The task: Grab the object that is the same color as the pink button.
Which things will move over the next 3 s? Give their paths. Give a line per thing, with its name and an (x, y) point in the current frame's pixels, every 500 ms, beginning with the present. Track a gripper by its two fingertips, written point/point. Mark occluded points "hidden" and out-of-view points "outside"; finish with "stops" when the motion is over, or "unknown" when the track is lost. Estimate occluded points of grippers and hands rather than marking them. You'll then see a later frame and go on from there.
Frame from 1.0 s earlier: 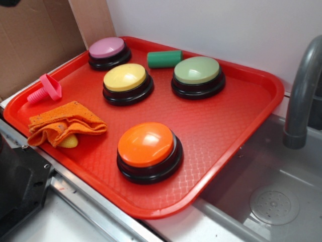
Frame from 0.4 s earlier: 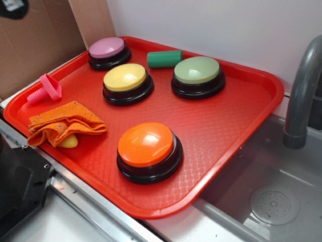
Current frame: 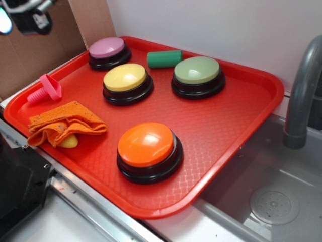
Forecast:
pink plastic toy screw: (46, 89) (46, 89) (46, 89) (47, 89) (56, 79) (67, 67) (78, 54)
robot's right gripper: (9, 37)/(42, 36) (10, 67)/(49, 60) (21, 92)/(57, 81) (31, 103)/(64, 90) (47, 98)/(65, 92) (49, 97)/(63, 94) (61, 70)/(75, 71)

